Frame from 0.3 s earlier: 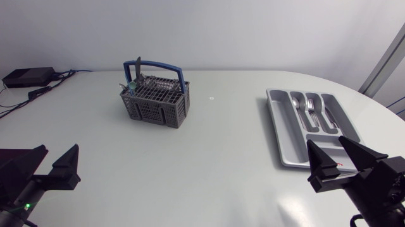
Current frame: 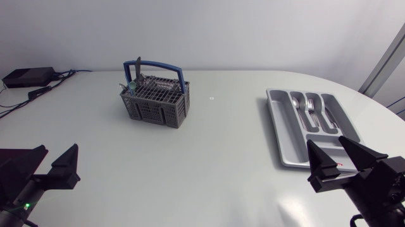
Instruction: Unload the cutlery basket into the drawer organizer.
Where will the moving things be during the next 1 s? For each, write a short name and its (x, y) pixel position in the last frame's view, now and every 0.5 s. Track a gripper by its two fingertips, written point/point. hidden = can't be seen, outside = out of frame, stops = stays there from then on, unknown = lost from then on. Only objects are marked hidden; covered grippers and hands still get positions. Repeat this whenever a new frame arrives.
robot's left gripper: (48, 149)/(83, 149) (26, 123)/(64, 123) (72, 116)/(102, 116)
robot's right gripper: (306, 141)/(339, 138) (311, 120)/(346, 115) (256, 110)/(285, 102)

